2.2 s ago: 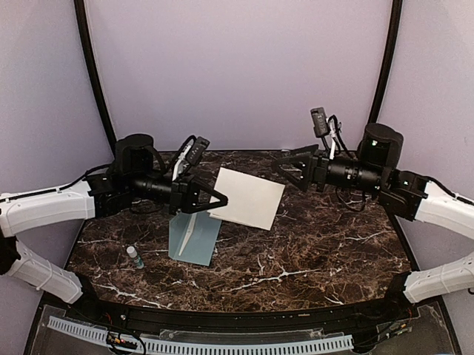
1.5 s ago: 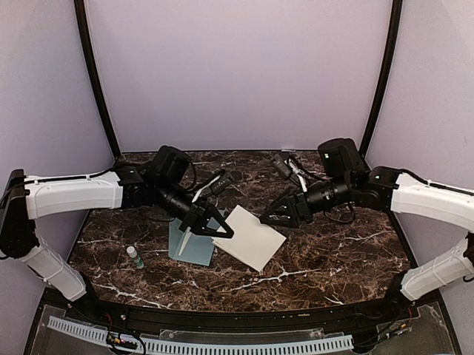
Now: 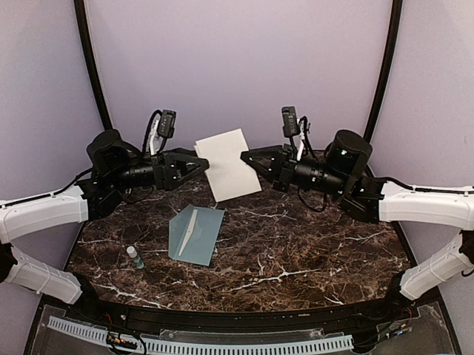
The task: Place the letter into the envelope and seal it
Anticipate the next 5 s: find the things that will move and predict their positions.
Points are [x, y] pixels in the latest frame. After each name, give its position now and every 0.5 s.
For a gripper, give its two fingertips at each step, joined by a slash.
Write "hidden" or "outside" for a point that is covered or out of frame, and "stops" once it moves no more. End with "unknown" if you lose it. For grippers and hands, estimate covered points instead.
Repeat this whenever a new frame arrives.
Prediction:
white folded letter: [228, 165] [222, 158] [222, 159] [203, 171] [163, 188] [153, 202] [164, 214] [168, 229] [186, 232] [186, 214] [187, 204]
blue-grey envelope: [196, 235] [196, 235] [196, 235] [196, 235] [196, 235] [196, 235] [196, 235] [198, 237] [217, 237] [227, 239] [233, 240]
robot's left gripper: [212, 160]/[208, 165] [220, 169]/[216, 172] [217, 165]/[216, 165] [199, 177]/[199, 177] [163, 202]/[163, 202] [147, 203]/[147, 203] [161, 215]/[161, 215] [166, 230]/[166, 230] [185, 233]/[185, 233] [195, 237]/[195, 237] [190, 206]/[190, 206]
robot's right gripper: [242, 155]/[242, 155] [238, 148]/[238, 148] [238, 148]/[238, 148] [247, 152]/[259, 145] [239, 186]/[260, 185] [235, 196]/[256, 195] [234, 196]/[255, 195] [233, 198]/[254, 199] [236, 203]/[257, 204] [254, 222]/[273, 227] [251, 229]/[268, 234]

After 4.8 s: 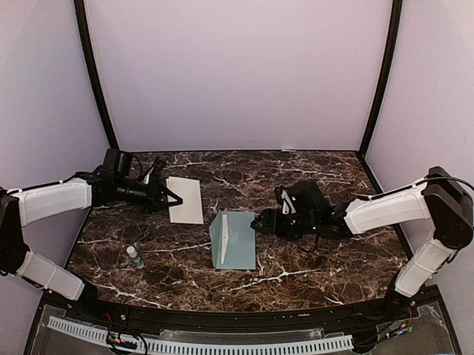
white folded letter: [185, 200] [192, 212] [199, 224] [204, 235] [205, 238] [208, 240] [214, 240] [221, 239] [218, 238] [210, 235] [206, 234]
blue-grey envelope: [233, 240] [233, 240] [233, 240] [233, 240] [233, 240] [233, 240] [233, 240] [232, 239] [225, 238] [218, 235] [214, 234]
robot's left gripper: [182, 203]/[182, 203] [205, 220]/[205, 220] [204, 228]/[204, 228] [200, 236]/[200, 236] [200, 239]/[200, 239] [202, 242]/[202, 241] [208, 242]/[208, 242] [217, 241]/[217, 241] [217, 237]/[224, 234] [204, 232]/[219, 230] [194, 226]/[214, 226]
robot's right gripper: [252, 225]/[270, 229] [249, 232]/[265, 237] [248, 235]/[263, 240] [247, 236]/[262, 240] [246, 235]/[261, 240] [244, 235]/[259, 240] stops

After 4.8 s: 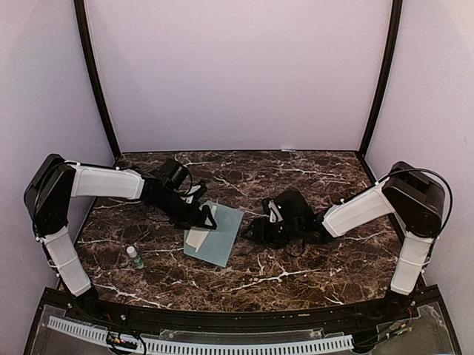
white folded letter: [206, 234] [207, 234] [209, 234] [213, 235] [217, 237] hidden hidden hidden hidden hidden hidden
blue-grey envelope: [213, 234] [214, 234] [219, 236] stops
robot's left gripper: [197, 228]/[215, 227] [193, 226]/[207, 227] [198, 228]/[201, 229] [201, 232]/[203, 232] [209, 234]/[210, 234] [213, 237]/[214, 237] [209, 235]/[218, 235] [209, 237]/[217, 237] [212, 239]/[221, 238] [209, 236]/[219, 236] [212, 239]/[222, 239]
robot's right gripper: [242, 235]/[255, 240] [242, 235]/[255, 240] [239, 237]/[251, 241] [233, 235]/[244, 239] stops

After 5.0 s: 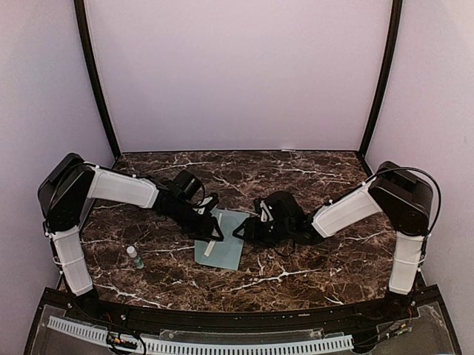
green and white glue stick: [136, 258] [136, 258] [136, 258] [136, 258] [135, 258] [134, 259] [135, 256] [163, 237] [207, 219] [208, 216] [211, 207]
white glue stick cap: [131, 251] [131, 251] [131, 251] [131, 251] [131, 251] hidden hidden hidden [191, 208] [192, 205] [196, 195]
robot's left gripper: [213, 240]/[222, 239] [211, 236]/[223, 236] [170, 188]/[195, 189] [114, 227]/[142, 217] [118, 256]/[138, 246] [125, 258]/[136, 252] [129, 256]/[135, 253] [160, 217]/[165, 215] [198, 212]/[200, 212] [201, 212]/[202, 211] [203, 209]/[204, 208]
robot's right gripper: [234, 234]/[245, 238] [235, 233]/[246, 238] [243, 220]/[265, 226] [278, 198]/[302, 206] [282, 203]/[306, 211] [279, 205]/[302, 213] [279, 207]/[301, 214] [270, 201]/[285, 199] [225, 216]/[229, 205] [210, 225]/[212, 218] [210, 224]/[211, 222]

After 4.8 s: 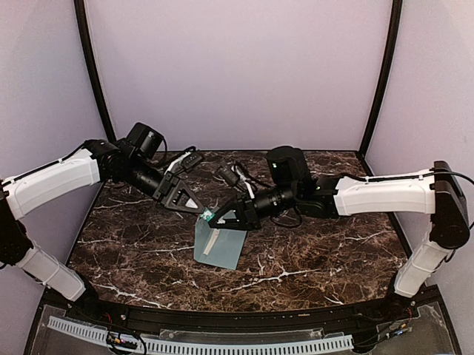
green and white glue stick: [209, 216] [214, 188] [219, 159] [219, 151] [219, 152] [220, 161] [221, 185] [221, 199] [221, 199] [222, 196] [226, 198]
white glue stick cap: [193, 205] [204, 175] [212, 144] [213, 136] [212, 137] [218, 146] [224, 171] [225, 188] [228, 185] [230, 181] [238, 181]
robot's left gripper: [202, 211]/[203, 210] [196, 187]/[201, 187] [198, 149]/[199, 152] [217, 147]/[217, 148] [223, 149]/[224, 149] [225, 147]/[227, 147] [226, 184]/[229, 188] [226, 196]/[228, 201] [225, 195]/[228, 201] [225, 195]/[228, 200] [229, 197]/[231, 202]
robot's right gripper: [210, 225]/[211, 223] [214, 208]/[215, 205] [219, 164]/[222, 162] [215, 165]/[218, 162] [215, 164]/[218, 162] [229, 171]/[242, 162] [237, 161]/[252, 157] [219, 180]/[230, 178] [219, 184]/[223, 183] [221, 179]/[225, 178] [229, 179]/[233, 179]

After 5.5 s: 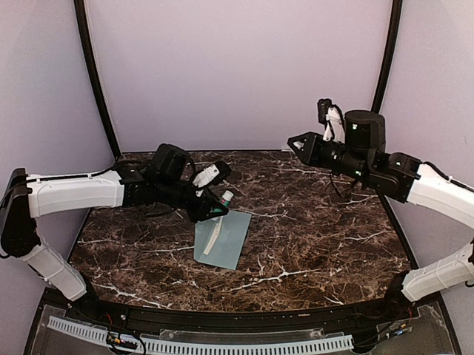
green and white glue stick: [221, 205] [163, 148] [166, 152] [168, 156] [168, 156] [168, 156] [172, 152] [189, 136] [197, 137] [204, 138] [210, 140]
white glue stick cap: [298, 145] hidden hidden hidden hidden [287, 217] stops
robot's left gripper: [223, 206]/[226, 211] [163, 146]/[167, 147] [171, 156]/[175, 158] [172, 157]/[176, 159] [173, 157]/[176, 159] [173, 157]/[176, 159] [174, 153]/[177, 154] [200, 134]/[201, 134] [216, 140]/[218, 140] [218, 141]/[219, 141] [220, 143]/[220, 144]
robot's right gripper: [289, 142]/[294, 143] [293, 201]/[298, 201] [285, 213]/[290, 213] [280, 212]/[288, 212] [276, 212]/[292, 212] [275, 204]/[296, 205] [277, 173]/[298, 174] [229, 164]/[243, 157] [211, 167]/[221, 161] [205, 164]/[212, 160] [207, 163]/[210, 161]

